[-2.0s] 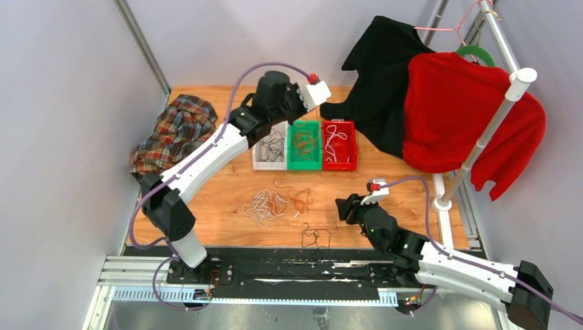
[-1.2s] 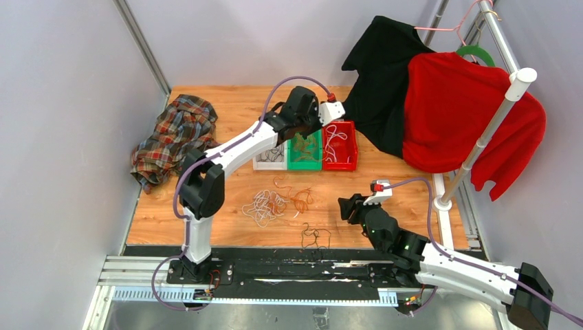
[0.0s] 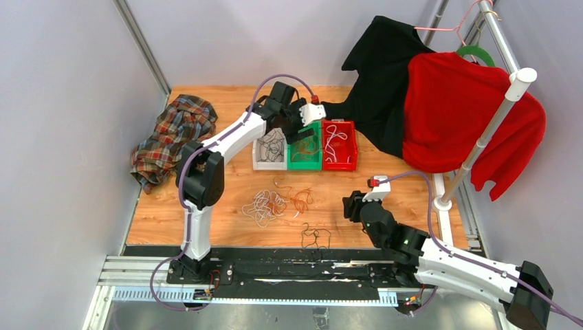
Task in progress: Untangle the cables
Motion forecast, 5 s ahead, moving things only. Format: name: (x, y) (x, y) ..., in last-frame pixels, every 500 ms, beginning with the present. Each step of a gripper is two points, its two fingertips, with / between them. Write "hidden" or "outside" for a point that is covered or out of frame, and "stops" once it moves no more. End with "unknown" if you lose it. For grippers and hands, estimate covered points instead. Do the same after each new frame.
orange cable: (295, 197) (295, 197) (295, 197) (295, 197) (295, 197) (295, 197) (295, 197) (295, 192) (298, 181) (305, 178) (310, 166)
robot's left gripper: (298, 120)/(303, 139) (310, 147)/(311, 157) (308, 141)/(308, 141) (305, 131)/(310, 147) (293, 160)/(295, 179) (293, 184)/(294, 199) (299, 195)/(299, 199) (296, 185)/(296, 185) (303, 163)/(303, 163) (304, 169)/(304, 169) (306, 155)/(306, 155)
robot's right gripper: (344, 197)/(355, 197) (345, 197)/(354, 196) (348, 196)/(352, 196) (349, 193)/(352, 193) (343, 198)/(364, 196) (342, 212)/(362, 208) (355, 207)/(369, 206) (342, 200)/(359, 197) (310, 182)/(329, 173) (309, 166)/(320, 162) (316, 175)/(325, 173)

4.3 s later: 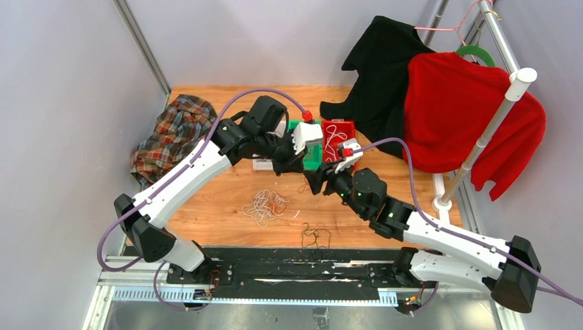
orange cable: (302, 182) (309, 171) (312, 158) (313, 146) (309, 136) (306, 137) (306, 141) stops
robot's left gripper: (304, 171)/(304, 171) (306, 162)/(306, 162) (312, 130)/(312, 130) (307, 104)/(307, 104) (306, 84)/(306, 84) (307, 105)/(307, 105) (317, 125)/(317, 125) (319, 143)/(319, 143) (306, 141)/(306, 141) (305, 139)/(306, 146) (303, 121)/(310, 145)
robot's right gripper: (305, 170)/(320, 164) (312, 171)/(321, 169) (322, 190)/(339, 187) (330, 198)/(348, 195) (336, 201)/(354, 199) (342, 198)/(360, 197) (347, 197)/(365, 197) (348, 197)/(367, 196) (348, 197)/(367, 197) (348, 197)/(367, 197) (346, 192)/(366, 191)

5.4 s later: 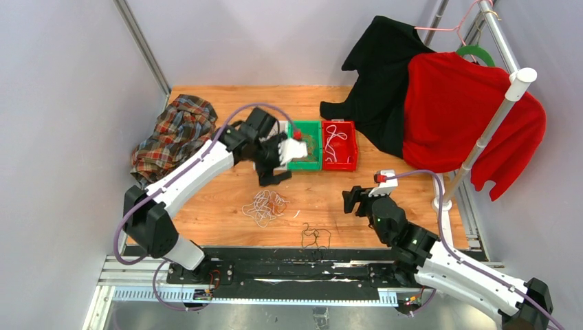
black cable: (315, 238) (315, 238) (315, 238) (315, 238) (315, 238) (315, 238) (309, 234) (298, 184) (284, 152) (270, 136) (270, 142)
robot's left gripper: (277, 159)/(279, 184) (266, 195)/(267, 208) (255, 183)/(259, 200) (260, 186)/(260, 186) (259, 185)/(259, 185) (248, 188)/(248, 188) (249, 187)/(249, 187) (249, 189)/(249, 189) stops
robot's right gripper: (344, 191)/(364, 189) (340, 194)/(357, 191) (331, 196)/(347, 193) (317, 202)/(334, 194) (303, 226)/(310, 218) (302, 231)/(311, 219) (311, 231)/(312, 230) (293, 155)/(293, 155) (283, 121)/(283, 121) (272, 115)/(272, 115) (278, 125)/(278, 125)

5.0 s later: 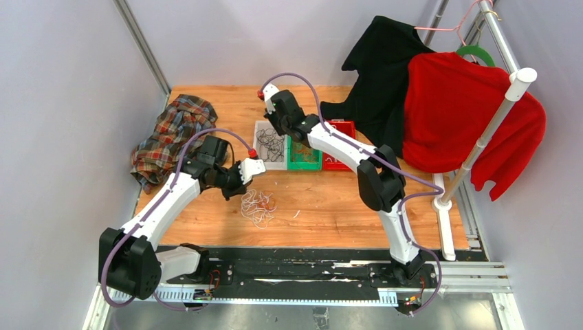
white cable: (255, 202) (254, 201) (255, 198) (259, 193) (260, 192) (260, 192) (262, 187) (265, 174) (272, 132) (264, 86) (263, 97)
white cable: (259, 211) (259, 211) (258, 212) (257, 214) (257, 214) (257, 214) (259, 213) (262, 212) (270, 209) (277, 207) (281, 208)
robot's left gripper: (246, 192)/(246, 192) (248, 189)/(248, 189) (250, 184)/(250, 184) (257, 174)/(257, 174) (256, 174)/(256, 174) (257, 172)/(257, 172) (262, 170)/(262, 170) (264, 139)/(264, 139) (261, 102)/(261, 102) (243, 62)/(243, 62) (235, 56)/(235, 56)
robot's right gripper: (277, 124)/(278, 123) (273, 137)/(283, 129) (279, 133)/(295, 122) (269, 180)/(283, 166) (255, 174)/(269, 160) (256, 172)/(270, 160) (255, 168)/(269, 158) (264, 183)/(275, 176) (277, 194)/(286, 189) (283, 200)/(290, 196) (287, 199)/(299, 193)

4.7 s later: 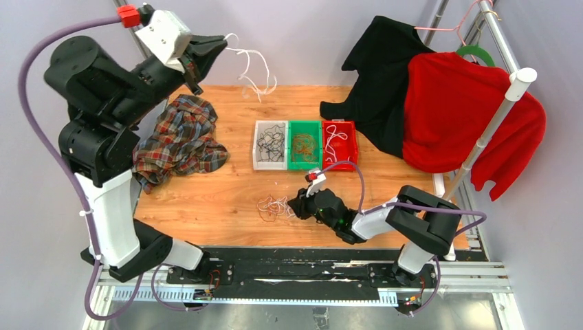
white cable: (252, 69) (278, 116) (320, 132) (336, 134) (340, 137) (339, 145) stops
orange cable: (271, 210) (271, 210) (271, 210) (271, 210) (271, 210) (271, 210) (271, 210) (271, 210) (271, 210) (272, 200) (274, 186)
robot's left gripper: (227, 40)/(227, 40) (273, 93)/(273, 93) (322, 113)/(322, 113) (332, 110)/(332, 110) (345, 116)/(345, 116) (342, 127)/(342, 127) (329, 119)/(338, 141) (275, 158)/(280, 179) (266, 191)/(267, 205) (264, 199)/(264, 200) (269, 176)/(269, 176)
robot's right gripper: (288, 202)/(290, 201) (299, 180)/(316, 175) (368, 161)/(385, 168) (371, 167)/(388, 174) (375, 167)/(390, 174) (376, 168)/(390, 175) (374, 168)/(389, 175) (361, 168)/(377, 173) (349, 171)/(365, 174) (340, 172)/(354, 173) (298, 179)/(314, 173)

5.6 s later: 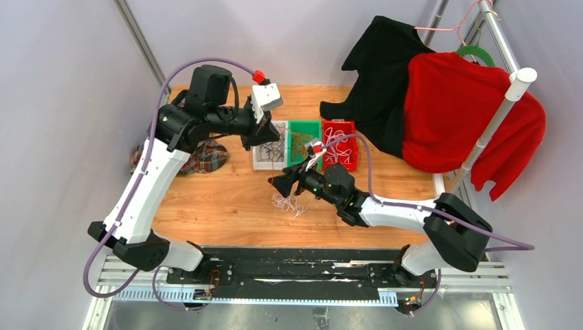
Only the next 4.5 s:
white cable: (288, 204) (280, 199) (277, 184) (273, 184) (273, 186) (278, 183) (273, 181) (287, 194) (307, 194) (335, 180)
orange cable: (277, 169) (272, 144) (268, 115) (265, 113) (263, 111) (261, 107) (258, 99) (252, 81) (263, 82) (296, 106)
robot's left gripper: (280, 138)/(280, 138) (275, 92)/(275, 92) (266, 71)/(266, 71) (266, 70)/(266, 70) (258, 64)/(258, 64) (252, 57)/(252, 57) (254, 59)/(254, 59) (251, 55)/(251, 55) (226, 13)/(226, 13) (294, 61)/(294, 61)
robot's right gripper: (268, 180)/(281, 171) (272, 198)/(282, 192) (278, 201)/(291, 193) (267, 192)/(281, 181) (276, 186)/(276, 186) (289, 201)/(302, 194) (269, 184)/(281, 173) (280, 188)/(280, 188) (318, 208)/(318, 208) (339, 182)/(339, 182)

